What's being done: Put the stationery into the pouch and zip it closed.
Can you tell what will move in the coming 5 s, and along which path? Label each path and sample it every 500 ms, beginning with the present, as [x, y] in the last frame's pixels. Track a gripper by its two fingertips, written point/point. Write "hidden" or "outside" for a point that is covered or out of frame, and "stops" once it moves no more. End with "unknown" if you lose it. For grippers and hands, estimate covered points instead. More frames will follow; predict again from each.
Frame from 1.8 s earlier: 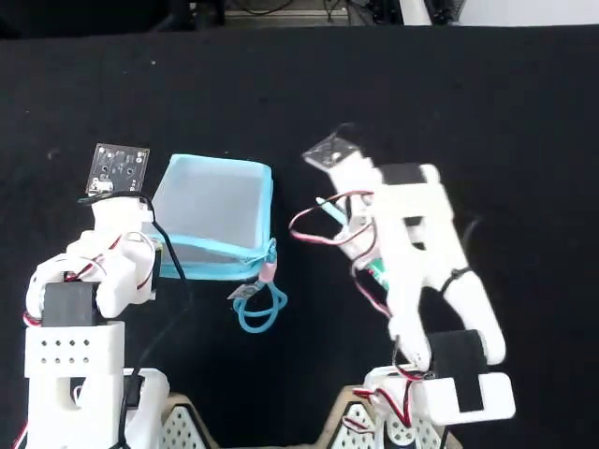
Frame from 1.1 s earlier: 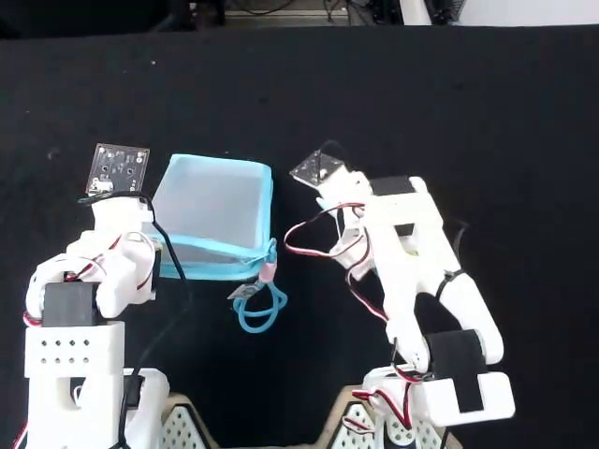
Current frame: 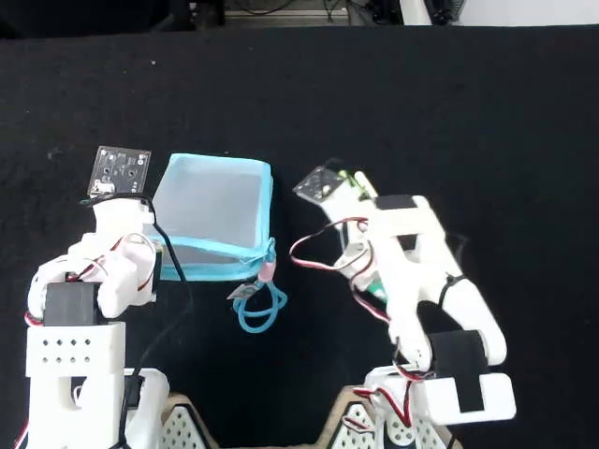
green and white glue stick: [371, 280] [411, 282] hidden hidden hidden hidden [488, 298] [490, 297] [491, 296] hidden hidden
right gripper: [358, 276]/[373, 265] [399, 273]/[416, 266] [457, 276]/[475, 276] [490, 277]/[508, 280] [487, 277]/[507, 280] [487, 279]/[510, 285] [487, 279]/[514, 291] [490, 278]/[515, 290] [494, 272]/[516, 283] [496, 262]/[516, 270] [499, 261]/[519, 268]

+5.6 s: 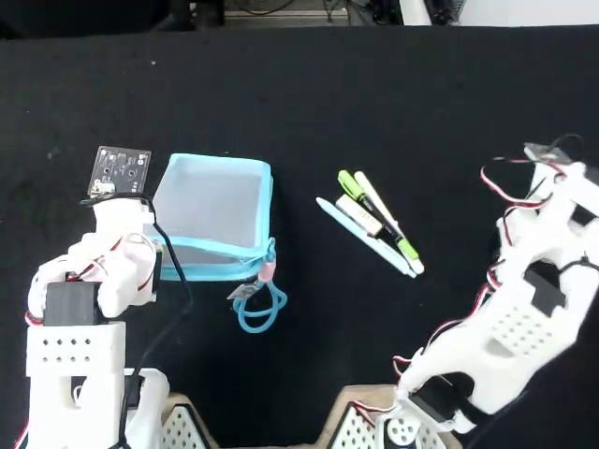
blue mesh zipper pouch: [211, 217] [211, 217] [211, 217] [199, 208] [213, 199] stops
green and white glue stick: hidden [495, 254] [400, 201] [256, 233] [232, 218] [214, 208] [201, 201] hidden hidden hidden hidden
left gripper: [151, 257]/[158, 254] [151, 257]/[158, 254] [151, 257]/[158, 254] [139, 236]/[146, 232] [150, 207]/[158, 204] stops
right gripper: [504, 262]/[522, 268] [491, 231]/[513, 233] [384, 187]/[416, 183] [234, 224]/[259, 202] [211, 217]/[233, 193] [194, 209]/[215, 187] [183, 206]/[205, 182] [187, 225]/[218, 187] [322, 181]/[354, 161] [371, 211]/[403, 206] [365, 238]/[390, 225]

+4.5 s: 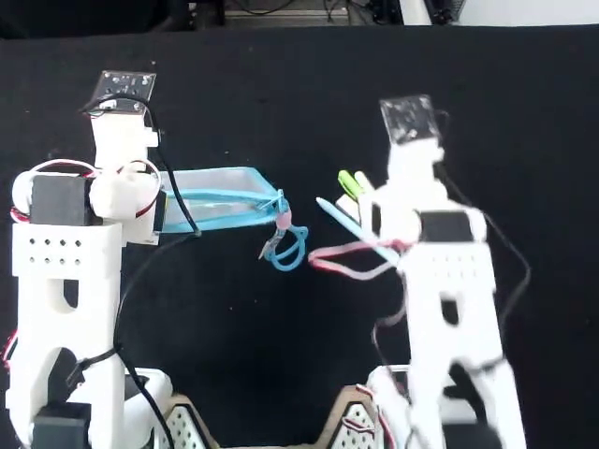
light blue pen: [366, 237] [366, 237] [366, 237] [362, 241] [359, 246] [374, 253] [417, 264] [461, 275] [487, 287] [489, 299] hidden
right gripper: [371, 211]/[403, 206] [365, 238]/[390, 225] [364, 247]/[383, 232] [364, 254]/[379, 242] [364, 261]/[376, 251] [380, 269]/[390, 262] [420, 277]/[430, 273] [459, 285]/[471, 283] [483, 288]/[496, 289] [484, 284]/[499, 285] [480, 260]/[501, 262]

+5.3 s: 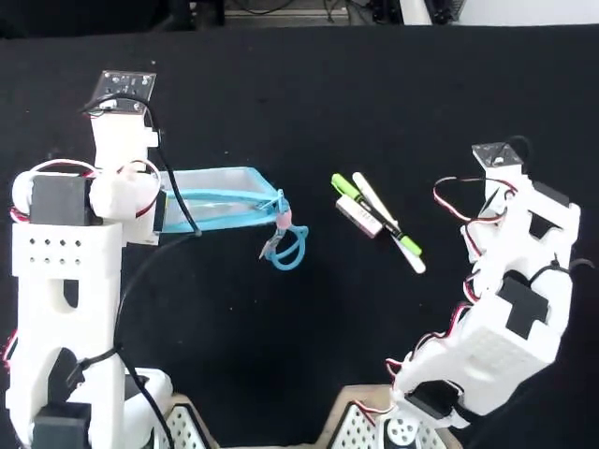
light blue pen: hidden hidden hidden [359, 233] [260, 201] [230, 189] [215, 205] hidden hidden hidden hidden
right gripper: [479, 257]/[496, 258] [451, 230]/[471, 229] [424, 202]/[446, 201] [353, 180]/[378, 172] [258, 167]/[276, 152] [232, 162]/[248, 148] [208, 202]/[220, 189] [202, 238]/[226, 202] [308, 192]/[335, 175] [355, 204]/[390, 195] [343, 217]/[370, 203]

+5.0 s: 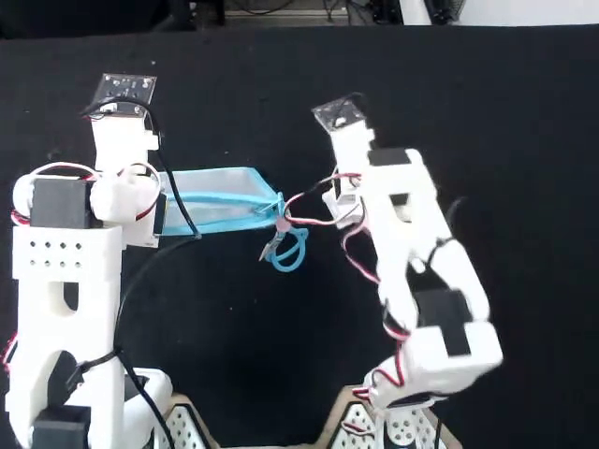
white rectangular eraser: hidden hidden hidden [361, 242] [344, 244] [303, 227] [262, 210] [227, 202] [217, 204] [228, 203] hidden
right gripper: [343, 217]/[370, 203] [344, 218]/[366, 204] [346, 222]/[362, 209] [345, 232]/[360, 221] [326, 233]/[342, 222] [285, 220]/[303, 206] [244, 207]/[265, 190] [208, 201]/[229, 183] [200, 203]/[218, 186] [208, 215]/[232, 188] [244, 212]/[281, 187]

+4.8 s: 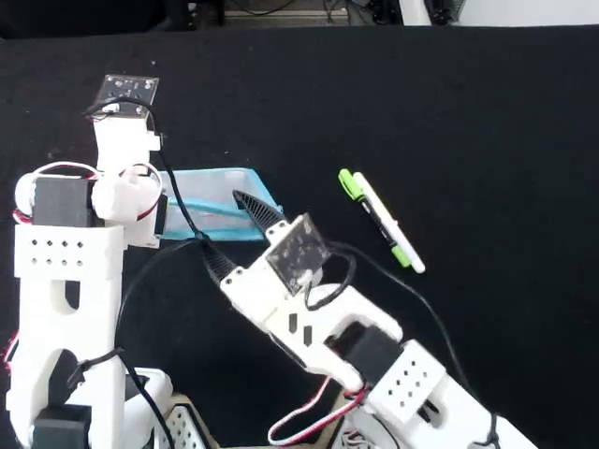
green and black highlighter: [374, 218] [374, 218] hidden [374, 218] hidden [373, 219] [368, 223] [368, 223] [378, 227] [429, 249] [480, 271]
right gripper: [200, 235]/[234, 192] [310, 178]/[351, 180] [343, 187]/[378, 182] [343, 196]/[369, 184] [346, 201]/[368, 187] [361, 190]/[380, 180] [352, 192]/[372, 181] [334, 195]/[355, 182] [342, 206]/[359, 192] [408, 223]/[424, 216] [475, 240]/[489, 239]

